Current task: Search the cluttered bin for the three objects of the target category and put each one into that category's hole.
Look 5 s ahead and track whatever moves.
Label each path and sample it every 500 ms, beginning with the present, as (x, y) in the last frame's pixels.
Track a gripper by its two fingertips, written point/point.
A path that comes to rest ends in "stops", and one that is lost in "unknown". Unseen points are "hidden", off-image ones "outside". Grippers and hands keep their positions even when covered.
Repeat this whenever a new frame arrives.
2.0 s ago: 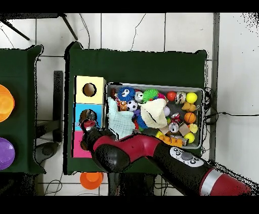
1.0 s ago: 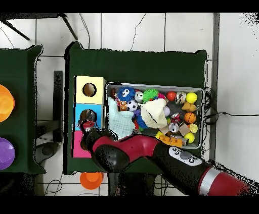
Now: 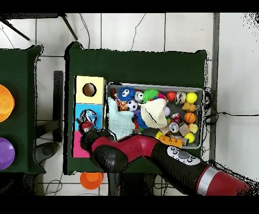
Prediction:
gripper: (79, 128)/(77, 121) (79, 128)/(77, 121) (79, 130)/(78, 122) (81, 127)/(79, 120) (87, 121)/(85, 114) (88, 133)/(84, 125) (95, 135)/(92, 129) (105, 129)/(105, 129) (115, 127)/(115, 127) (115, 127)/(115, 127) (103, 127)/(103, 127)

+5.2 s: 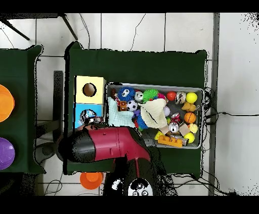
gripper: (100, 124)/(100, 124) (97, 119)/(97, 119) (89, 110)/(89, 110) (86, 106)/(86, 106) (91, 106)/(91, 106) (92, 108)/(92, 108) (91, 109)/(91, 109) (89, 109)/(89, 109) (90, 110)/(90, 110) (92, 111)/(92, 111) (92, 111)/(92, 111)

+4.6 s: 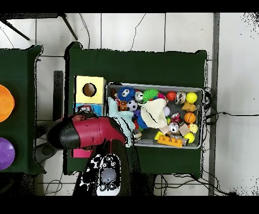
gripper: (92, 111)/(92, 111) (92, 111)/(92, 111) (91, 110)/(91, 110) (88, 111)/(88, 111) (87, 111)/(87, 111) (87, 113)/(87, 113) (87, 114)/(87, 114) (86, 113)/(86, 113) (86, 113)/(86, 113) (88, 112)/(88, 112) (86, 112)/(86, 112)

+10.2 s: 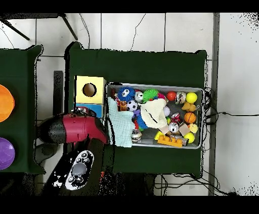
crushed clear plastic bottle with blue label: hidden hidden (89, 118) (89, 118) (89, 118) (89, 118) (88, 118) (88, 118) (88, 119) (87, 122) (85, 123)
gripper: (89, 113)/(89, 113) (93, 113)/(93, 113) (93, 116)/(93, 116) (92, 114)/(92, 114) (90, 114)/(90, 114) (89, 115)/(89, 115) (87, 115)/(87, 115) (87, 115)/(87, 115) (87, 118)/(87, 118) (86, 123)/(86, 123) (85, 125)/(85, 125)

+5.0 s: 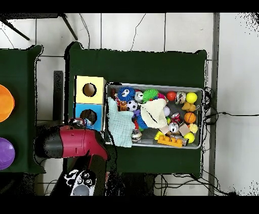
crushed clear plastic bottle with blue label: (85, 123) (85, 120) (88, 118) hidden hidden (89, 116) (88, 116) (88, 117) (87, 120) (86, 122) (84, 125)
gripper: (85, 125)/(85, 125) (87, 120)/(87, 120) (91, 115)/(91, 115) (96, 113)/(96, 113) (95, 114)/(95, 114) (93, 112)/(93, 112) (91, 110)/(91, 110) (89, 113)/(89, 113) (88, 121)/(88, 121) (85, 124)/(85, 124) (82, 128)/(82, 128)

